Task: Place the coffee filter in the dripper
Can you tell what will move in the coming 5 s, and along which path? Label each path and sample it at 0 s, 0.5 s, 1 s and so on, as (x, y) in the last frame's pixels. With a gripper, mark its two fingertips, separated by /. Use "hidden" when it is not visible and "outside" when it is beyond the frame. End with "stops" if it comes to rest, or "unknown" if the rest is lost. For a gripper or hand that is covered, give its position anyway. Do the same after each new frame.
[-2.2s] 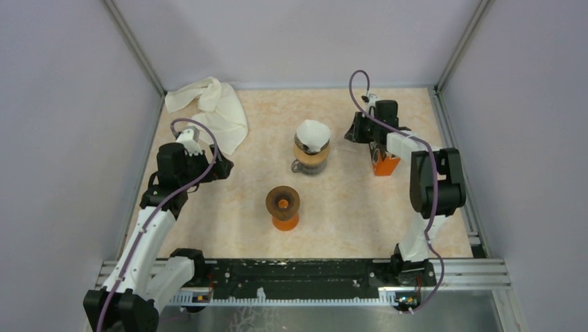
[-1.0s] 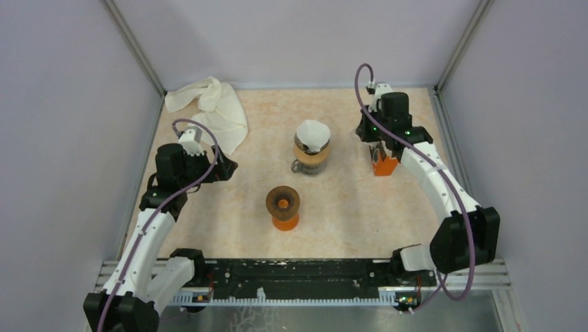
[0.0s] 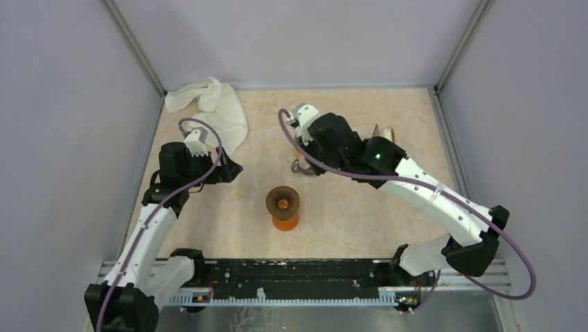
robot's left gripper: (220, 168)/(241, 167) (221, 168)/(242, 168) (221, 169)/(242, 168) (221, 169)/(242, 168) (223, 170)/(243, 169) (225, 171)/(244, 169) (235, 175)/(250, 175) (258, 189)/(271, 190) (263, 190)/(272, 191) (267, 194)/(273, 194) (270, 196)/(272, 196)
robot's right gripper: (307, 158)/(308, 157) (287, 186)/(287, 185) (276, 201)/(277, 201) (277, 201)/(277, 201) (273, 211)/(276, 202) (269, 212)/(276, 195) (278, 187)/(292, 171) (290, 184)/(305, 173) (291, 186)/(301, 180) (291, 186)/(295, 184) (292, 186)/(293, 186)

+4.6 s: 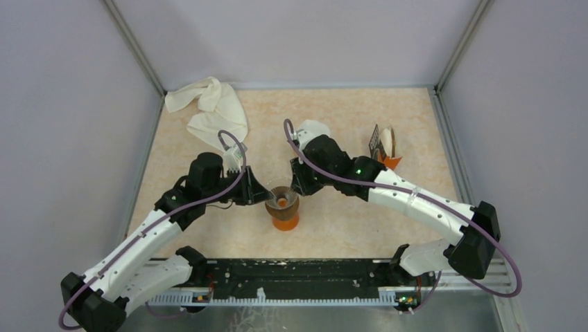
robot's left gripper: (269, 195)/(273, 195) (271, 196)/(272, 196) (271, 196)/(273, 196) (273, 195)/(275, 195) (274, 195)/(275, 195) (274, 194)/(276, 194) (273, 194)/(278, 194) (269, 194)/(278, 194) (255, 186)/(273, 187) (236, 168)/(260, 168) (216, 156)/(243, 155)
robot's right gripper: (292, 187)/(294, 186) (292, 187)/(293, 186) (289, 186)/(291, 186) (289, 188)/(290, 187) (289, 189)/(290, 188) (289, 188)/(290, 188) (290, 190)/(293, 188) (289, 190)/(296, 186) (296, 178)/(307, 172) (347, 141)/(360, 139) (379, 124)/(392, 126)

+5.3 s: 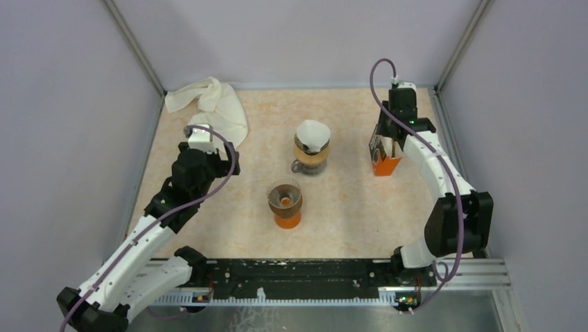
white paper coffee filter: (387, 144) (387, 144) (387, 144) (387, 144) (387, 144) (386, 143) (384, 140) (375, 134) (358, 130) (324, 136) (297, 149)
robot's left gripper: (208, 152)/(236, 152) (205, 152)/(233, 151) (206, 152)/(233, 151) (206, 152)/(233, 151) (207, 152)/(233, 151) (210, 152)/(236, 152) (217, 153)/(242, 155) (227, 152)/(250, 157) (240, 152)/(260, 160) (255, 151)/(268, 159) (264, 153)/(273, 161)
robot's right gripper: (382, 128)/(392, 129) (386, 129)/(390, 130) (385, 133)/(388, 133) (384, 136)/(387, 137) (383, 137)/(384, 137) (385, 132)/(386, 132) (388, 126)/(388, 126) (388, 115)/(388, 115) (364, 114)/(364, 114) (328, 123)/(328, 123) (301, 139)/(301, 139)

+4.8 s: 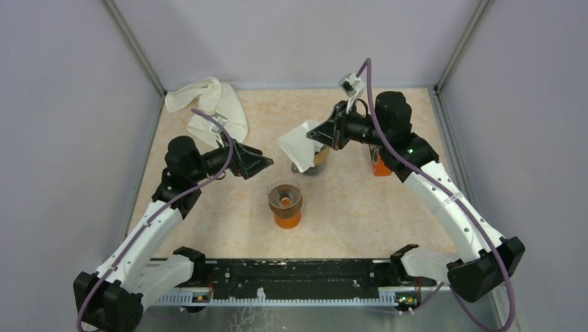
white paper coffee filter: (300, 145) (291, 159) (286, 164) (283, 163) (276, 156) (274, 151) (272, 146) (275, 149) (277, 151) (278, 153) (281, 154)
robot's left gripper: (262, 152)/(272, 160) (267, 154)/(274, 161) (272, 160)/(274, 164) (271, 165)/(271, 165) (265, 160)/(265, 160) (261, 153)/(261, 153) (261, 152)/(261, 152) (263, 154)/(263, 154) (264, 156)/(264, 156) stops
robot's right gripper: (307, 134)/(307, 133) (294, 148)/(294, 148) (292, 150)/(292, 150) (292, 148)/(293, 146) (297, 148)/(302, 144) (297, 155)/(302, 150) (296, 154)/(300, 149) (294, 154)/(298, 148) (291, 157)/(294, 151) (286, 156)/(287, 150) (287, 156)/(287, 156)

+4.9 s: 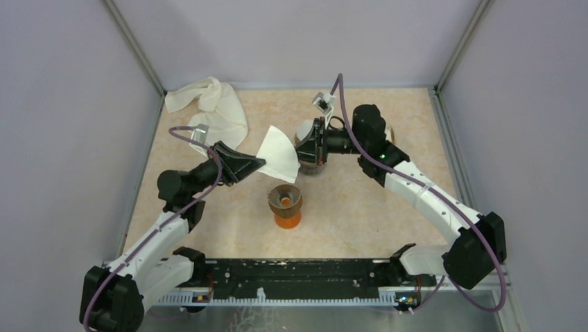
white paper coffee filter: (279, 155) (291, 147) (298, 143) hidden hidden hidden hidden hidden hidden hidden (280, 149)
robot's left gripper: (264, 159)/(264, 159) (259, 153)/(263, 157) (265, 154)/(276, 156) (269, 153)/(282, 152) (276, 151)/(288, 149) (275, 149)/(287, 146) (268, 155)/(280, 153) (276, 156)/(284, 154) (283, 155)/(283, 155) (279, 156)/(279, 156) (277, 159)/(277, 159)
robot's right gripper: (286, 156)/(286, 156) (297, 152)/(297, 151) (301, 147)/(302, 147) (304, 150)/(304, 150) (299, 149)/(299, 149) (294, 149)/(295, 148) (294, 149)/(295, 148) (290, 147)/(290, 146) (292, 143)/(293, 143) (300, 142)/(300, 142) (305, 141)/(305, 140)

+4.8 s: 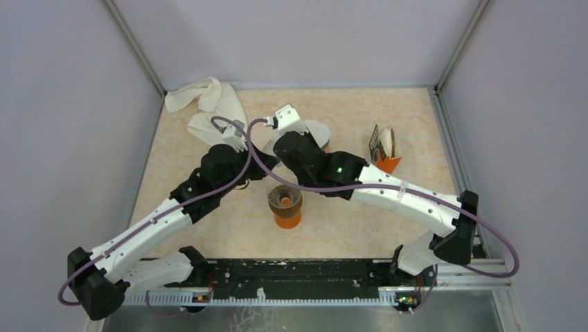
white paper coffee filter: (279, 149) (281, 149) (283, 151) (285, 154) (285, 157) (284, 161) (283, 164) (282, 168) (281, 172) (280, 176) (279, 179)
robot's left gripper: (278, 159)/(278, 159) (280, 157)/(280, 157) (284, 159)/(284, 159) (282, 160)/(282, 160) (278, 160)/(278, 160) (277, 165)/(277, 165) (277, 175)/(277, 175) (275, 176)/(275, 176) (271, 181)/(271, 181) (269, 185)/(277, 186) (265, 184)/(276, 185)
robot's right gripper: (303, 141)/(303, 140) (298, 146)/(303, 143) (295, 144)/(303, 140) (303, 141)/(303, 140) (300, 145)/(304, 143) (297, 152)/(303, 148) (291, 154)/(301, 148) (296, 151)/(297, 151) (295, 155)/(295, 155) (294, 168)/(294, 168) (290, 173)/(290, 173)

